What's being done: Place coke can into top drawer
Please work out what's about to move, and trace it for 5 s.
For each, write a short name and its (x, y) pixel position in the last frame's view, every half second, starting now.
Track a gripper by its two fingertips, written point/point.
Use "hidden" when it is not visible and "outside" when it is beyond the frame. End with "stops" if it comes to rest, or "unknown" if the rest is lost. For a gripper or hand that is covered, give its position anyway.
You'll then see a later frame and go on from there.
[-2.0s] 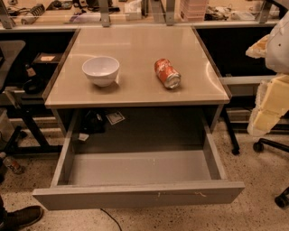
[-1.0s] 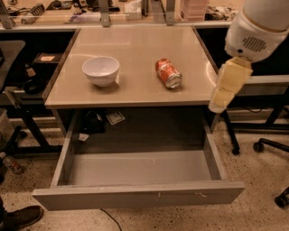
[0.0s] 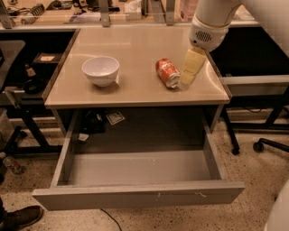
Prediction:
robot gripper with yellow fingers: (182, 88)/(197, 40) (180, 87)/(196, 40) (169, 88)/(189, 42) (161, 83)/(189, 45) (154, 78)/(188, 46) (153, 76)/(186, 47) (152, 77)/(185, 49) (152, 79)/(185, 53) (155, 80)/(183, 57) (158, 81)/(181, 60) (161, 81)/(179, 64)

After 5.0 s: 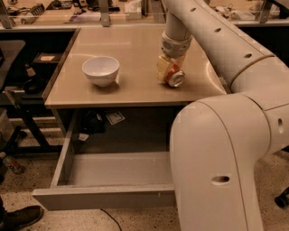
red coke can: (171, 72) (170, 72) (168, 71) (174, 71) (182, 77) (192, 85) (194, 88) (191, 95) (188, 101) (182, 117) (178, 126)
robot gripper with yellow fingers: (161, 81)/(179, 64) (162, 80)/(176, 65) (162, 78)/(173, 65) (167, 80)/(179, 66) (175, 86)/(187, 72) (184, 95)/(196, 80) (186, 98)/(198, 83) (183, 105)/(195, 89) (181, 111)/(192, 95) (174, 128)/(186, 110) (170, 137)/(183, 120)

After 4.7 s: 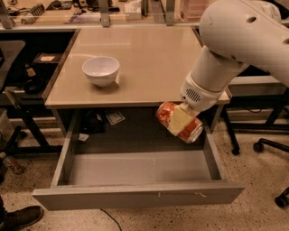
red coke can: (180, 122) (177, 128) (171, 138) (163, 148) (155, 159) (149, 159) (144, 159) (142, 161) (138, 162) (136, 164) (135, 165)
robot gripper with yellow fingers: (172, 133)/(184, 115) (170, 139)/(182, 122) (164, 148)/(176, 131) (156, 159)/(168, 142) (148, 169)/(160, 153) (141, 168)/(154, 153) (137, 168)/(150, 154) (134, 169)/(148, 155) (131, 170)/(145, 157) (128, 171)/(142, 158) (127, 172)/(141, 159)

